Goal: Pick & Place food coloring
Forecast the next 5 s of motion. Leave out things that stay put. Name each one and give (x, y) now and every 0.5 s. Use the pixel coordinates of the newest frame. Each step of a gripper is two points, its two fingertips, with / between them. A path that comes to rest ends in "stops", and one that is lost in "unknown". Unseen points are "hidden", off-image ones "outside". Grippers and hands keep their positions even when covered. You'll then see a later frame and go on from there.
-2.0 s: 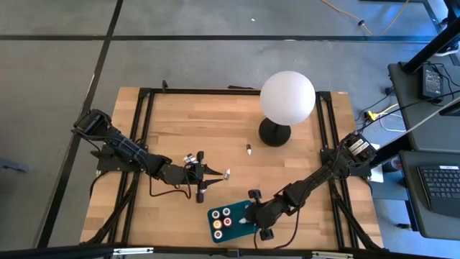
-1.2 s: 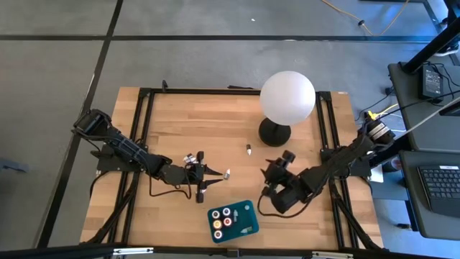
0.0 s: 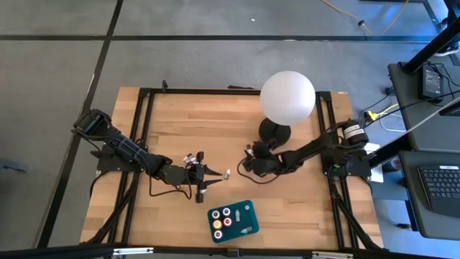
dark food coloring bottle: (249, 150) (249, 150) (249, 171) (249, 192) (249, 210) (248, 212) (246, 215) stops
robot's left gripper: (223, 175)/(223, 180) (222, 176)/(222, 180) (222, 176)/(222, 180) (222, 176)/(222, 180) (222, 176)/(222, 180) (222, 176)/(222, 180) (222, 176)/(222, 180) (215, 163)/(217, 171) (198, 158)/(204, 164) (196, 159)/(200, 165) (193, 163)/(197, 168)
robot's right gripper: (245, 151)/(254, 144) (245, 151)/(252, 145) (247, 157)/(249, 155) (245, 185)/(246, 181) (247, 214)/(246, 210) (246, 215)/(245, 211) (247, 218)/(245, 211) (270, 209)/(267, 199) (272, 199)/(271, 190) stops

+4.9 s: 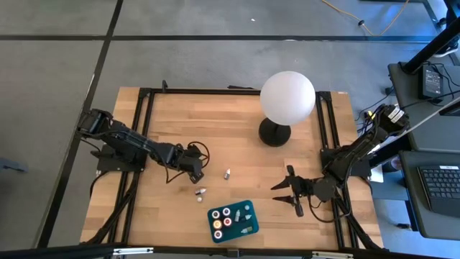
red food coloring bottle: hidden hidden hidden hidden (243, 186) (250, 201) (254, 206) (254, 210) (256, 209) stops
robot's left gripper: (194, 162)/(198, 167) (192, 166)/(195, 170) (193, 167)/(195, 170) (207, 169)/(208, 172) (242, 178)/(242, 183) (254, 203)/(252, 208) (259, 205)/(257, 210) stops
robot's right gripper: (272, 198)/(271, 189) (272, 198)/(271, 189) (272, 198)/(271, 189) (273, 198)/(271, 189) (273, 198)/(271, 189) (272, 198)/(271, 189) (267, 204)/(265, 194) (254, 207)/(252, 197) (254, 214)/(252, 204) (253, 213)/(250, 203) (252, 211)/(251, 204)

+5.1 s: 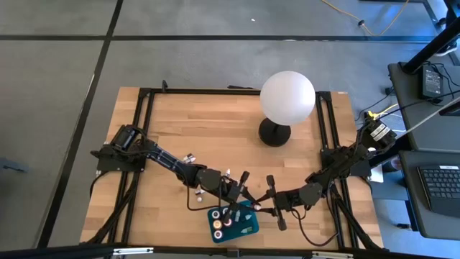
red food coloring bottle: (257, 207) (256, 207) (255, 207) (252, 208) (250, 212) (251, 213) (251, 213) (250, 214) (246, 214) stops
robot's left gripper: (260, 205)/(258, 210) (260, 204)/(258, 211) (253, 203)/(248, 213) (235, 194)/(233, 204) (211, 173)/(213, 182) (204, 177)/(206, 186) (198, 184)/(201, 192) (190, 170)/(195, 177) (187, 158)/(191, 163) (186, 160)/(192, 165) (190, 157)/(197, 164)
robot's right gripper: (252, 210)/(251, 205) (252, 210)/(251, 205) (252, 210)/(251, 205) (252, 214)/(251, 209) (249, 217)/(247, 213) (250, 217)/(249, 212) (250, 216)/(249, 212) (250, 217)/(249, 212) (250, 217)/(249, 211) (256, 225)/(253, 218) (262, 225)/(259, 219)

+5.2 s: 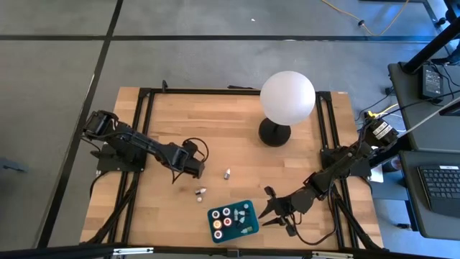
robot's left gripper: (187, 155)/(194, 161) (189, 161)/(196, 167) (190, 163)/(195, 167) (189, 171)/(193, 176) (187, 185)/(189, 191) (187, 190)/(188, 195) (190, 191)/(190, 193) (191, 187)/(193, 191) (190, 182)/(194, 189) (192, 176)/(197, 182) (197, 175)/(202, 180)

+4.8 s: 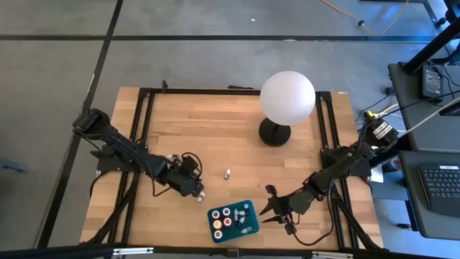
white-capped food coloring bottle: (200, 193) (200, 193) (200, 193) (200, 193) (200, 193) (201, 181) (219, 183) (236, 190) (242, 199) stops
robot's left gripper: (197, 175)/(201, 180) (197, 175)/(202, 180) (195, 178)/(200, 183) (195, 178)/(199, 183) (196, 182)/(197, 185) (197, 181)/(199, 184) (224, 179)/(224, 184) (238, 188)/(238, 192) (246, 199)/(244, 204) stops
robot's right gripper: (263, 222)/(260, 216) (263, 222)/(260, 216) (263, 222)/(260, 216) (263, 222)/(260, 216) (263, 222)/(260, 215) (263, 222)/(260, 215) (259, 214)/(257, 207) (256, 215)/(254, 208) (249, 205)/(248, 190) (247, 212)/(244, 194) (246, 211)/(243, 198)

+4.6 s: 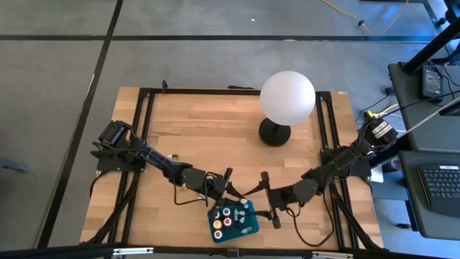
white-capped food coloring bottle: (242, 201) (242, 201) (242, 201) (242, 201) (242, 201) (241, 198) (244, 202) (249, 210) stops
robot's left gripper: (245, 200)/(244, 205) (245, 200)/(244, 204) (246, 199)/(244, 204) (245, 200)/(244, 204) (246, 198)/(244, 205) (246, 194)/(243, 206) (240, 180)/(239, 192) stops
robot's right gripper: (247, 213)/(243, 196) (246, 211)/(243, 198) (243, 206)/(241, 195) (243, 203)/(242, 199) (243, 202)/(242, 199) (242, 199)/(241, 196) (247, 210)/(247, 207) (247, 214)/(246, 212) stops

